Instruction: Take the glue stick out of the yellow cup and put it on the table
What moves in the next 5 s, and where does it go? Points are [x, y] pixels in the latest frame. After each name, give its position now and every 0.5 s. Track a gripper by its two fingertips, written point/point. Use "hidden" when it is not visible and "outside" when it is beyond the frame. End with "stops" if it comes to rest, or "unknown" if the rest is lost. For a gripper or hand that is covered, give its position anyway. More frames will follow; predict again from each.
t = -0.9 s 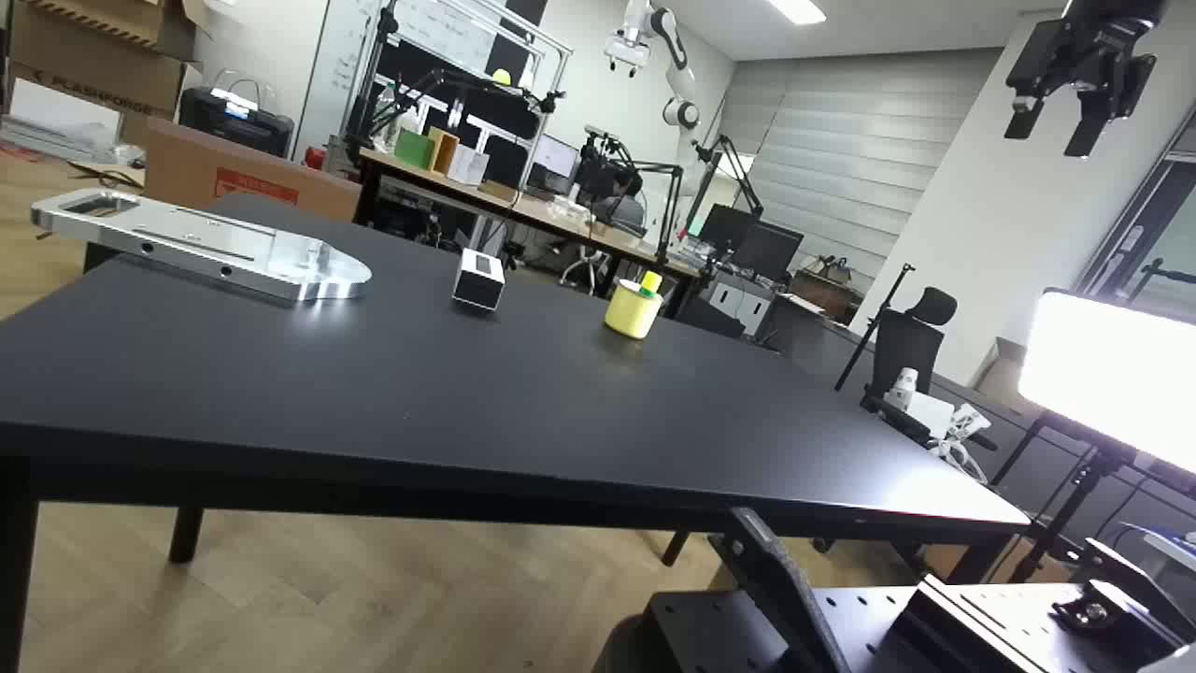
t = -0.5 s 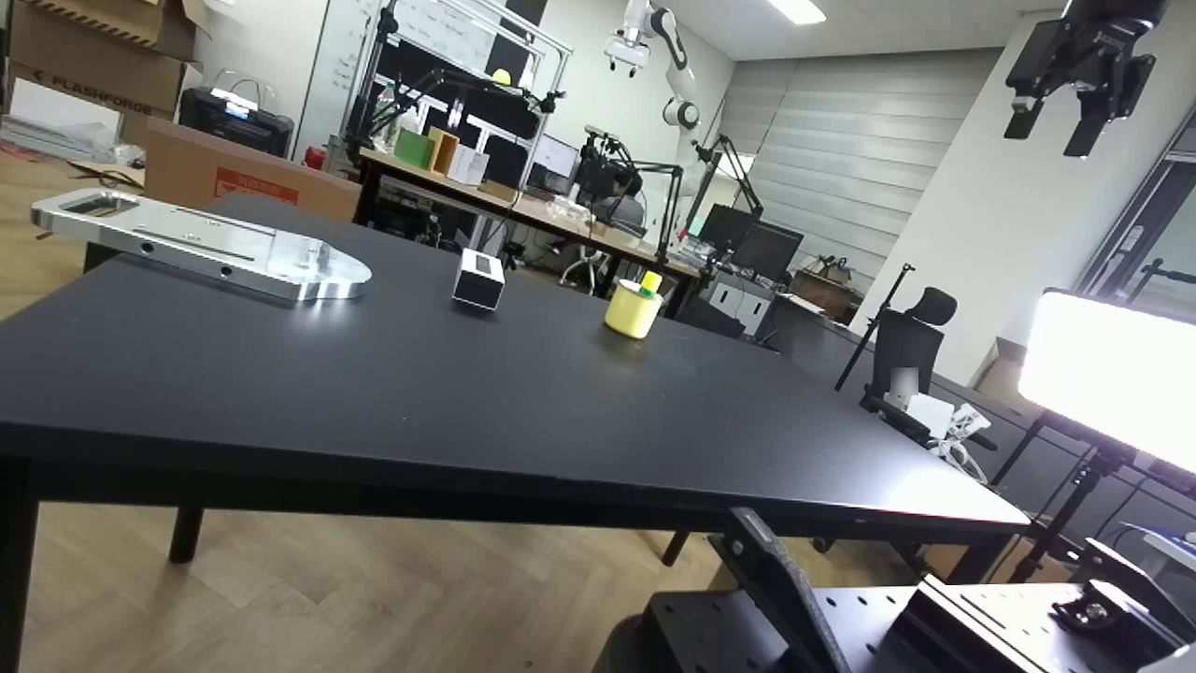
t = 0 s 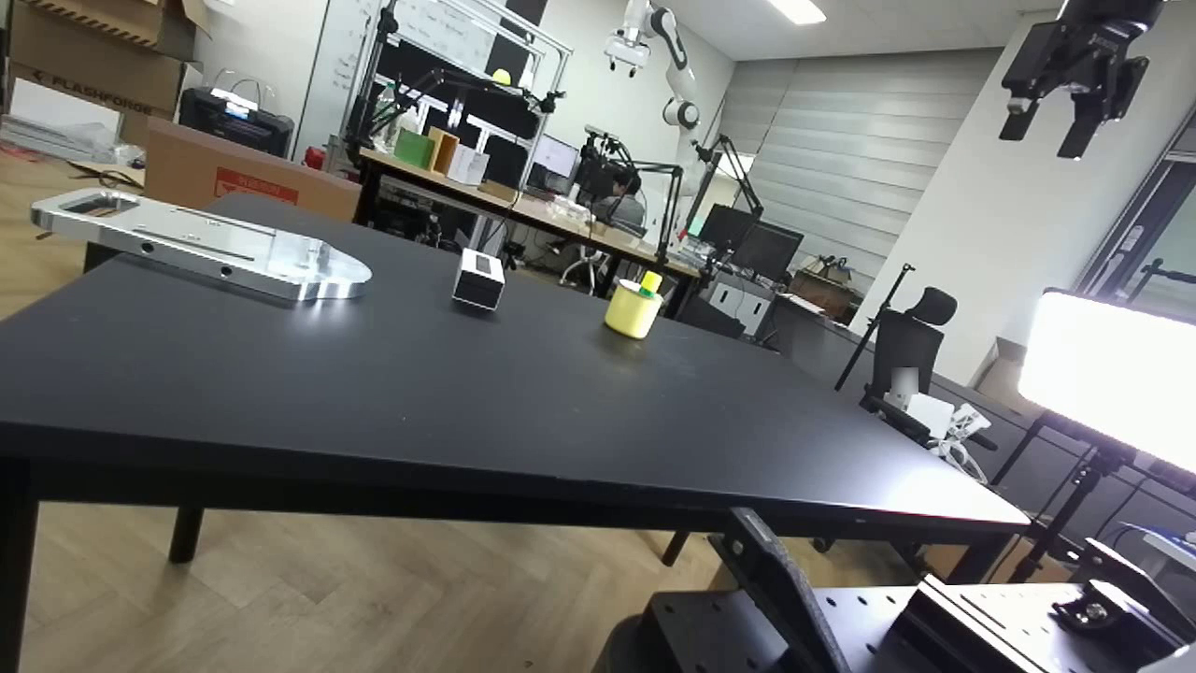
gripper: [1063, 155]/[1011, 139] [945, 188]/[903, 175] [810, 208]/[778, 192] [814, 209]/[782, 193] [806, 207]/[776, 193] [768, 203]/[742, 196] [701, 215]/[676, 207] [677, 245]/[652, 238] [670, 267]/[647, 260] [668, 277]/[645, 270] [657, 285]/[640, 280]

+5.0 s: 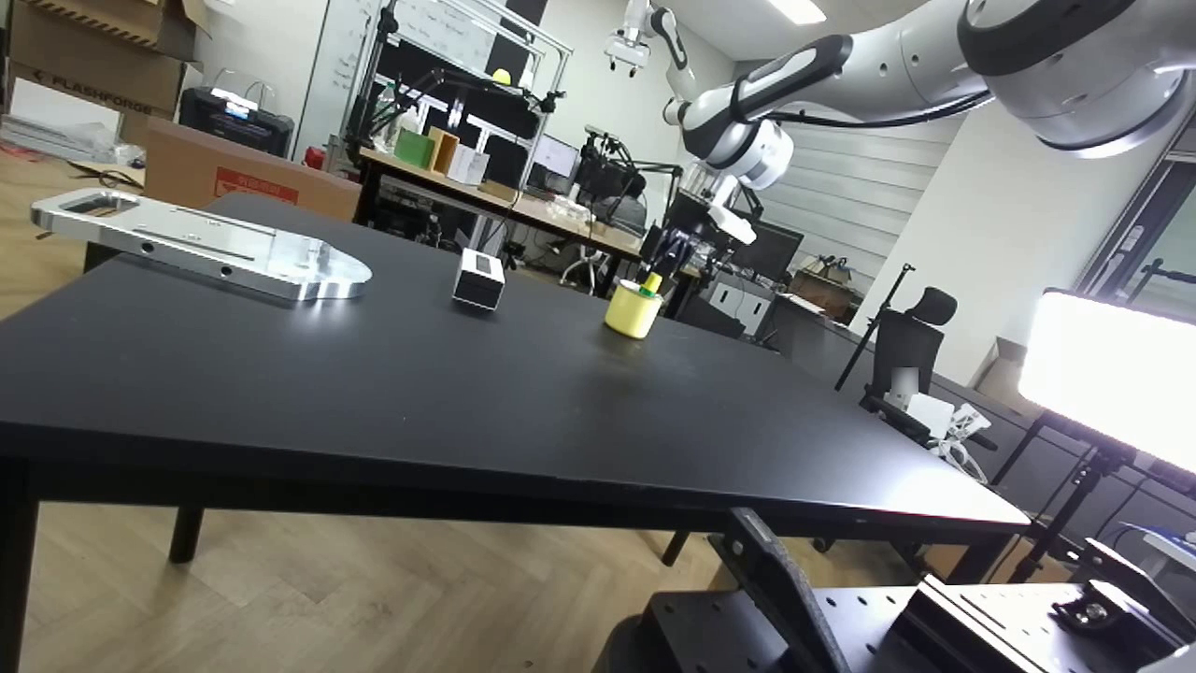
green and yellow glue stick: [639, 301] [641, 301] [653, 263] [675, 229] [703, 227] [718, 256] [725, 295] [732, 335] [730, 359] stops
gripper: [657, 285]/[640, 280] [654, 285]/[646, 283] [663, 253]/[654, 250] [685, 211]/[677, 208] [714, 209]/[706, 205] [744, 242]/[735, 239] [758, 295]/[749, 293] [750, 322]/[741, 320] [743, 340]/[734, 339] [742, 343]/[732, 342] [748, 330]/[725, 327]

